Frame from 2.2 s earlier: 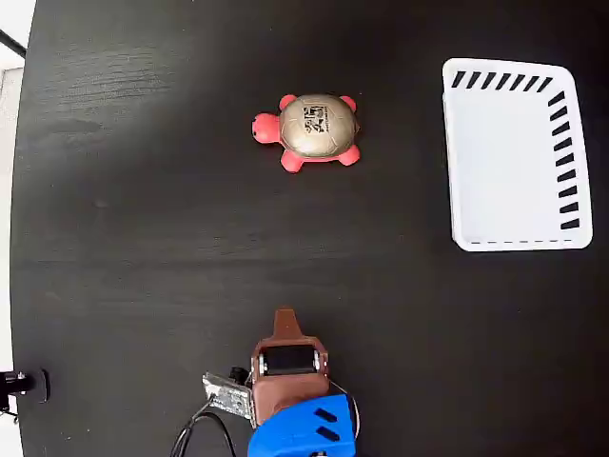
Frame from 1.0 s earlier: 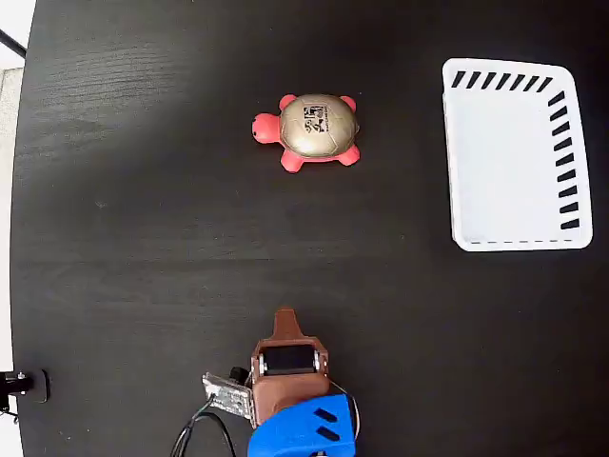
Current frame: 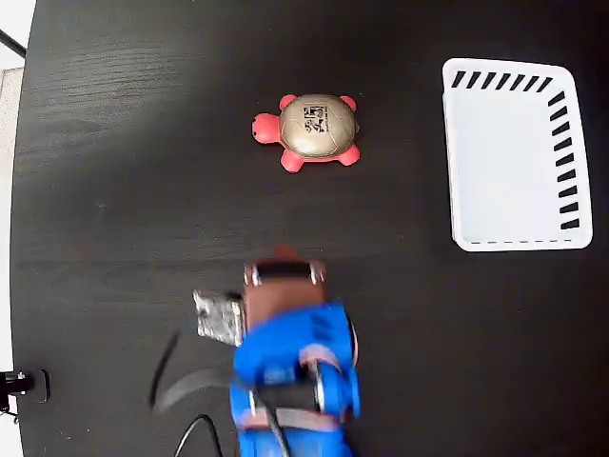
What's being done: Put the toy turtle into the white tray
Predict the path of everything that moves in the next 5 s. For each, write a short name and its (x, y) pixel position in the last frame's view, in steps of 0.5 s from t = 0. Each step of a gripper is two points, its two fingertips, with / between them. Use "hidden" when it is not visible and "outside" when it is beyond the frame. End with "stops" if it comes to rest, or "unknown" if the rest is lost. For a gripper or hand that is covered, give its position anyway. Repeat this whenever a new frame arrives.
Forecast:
brown gripper on blue arm: (284, 246)/(284, 252) (299, 180)/(299, 188) (303, 142)/(303, 150) (305, 117)/(305, 128) (308, 84)/(308, 135) (312, 56)/(312, 149) (313, 59)/(313, 159) (320, 66)/(318, 162) (326, 73)/(322, 164) (317, 81)/(315, 165) (319, 93)/(316, 164)

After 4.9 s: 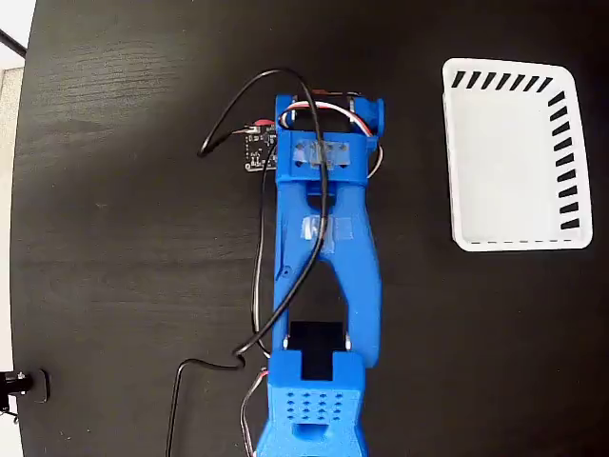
red toy turtle with gold shell: (311, 133) hidden (308, 122) (324, 118) (444, 134) (519, 148) (524, 154) (516, 152) (508, 149) stops
brown gripper on blue arm: (319, 91)/(316, 164) (318, 97)/(316, 162) (315, 85)/(314, 154) (337, 75)/(332, 153) (469, 97)/(445, 168) (548, 118)/(513, 179) (559, 125)/(523, 185) (561, 119)/(521, 185) (563, 113)/(518, 186) (566, 122)/(522, 182) (540, 127)/(506, 165)

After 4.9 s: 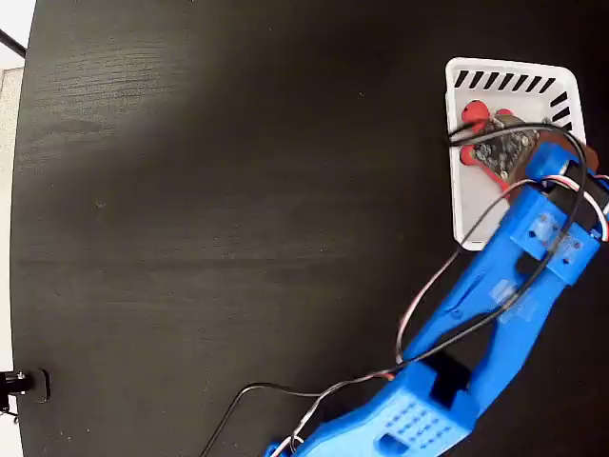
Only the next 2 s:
brown gripper on blue arm: (569, 136)/(526, 178) (454, 106)/(444, 133) (274, 153)/(275, 164) (284, 265)/(285, 272) (289, 307)/(289, 312)

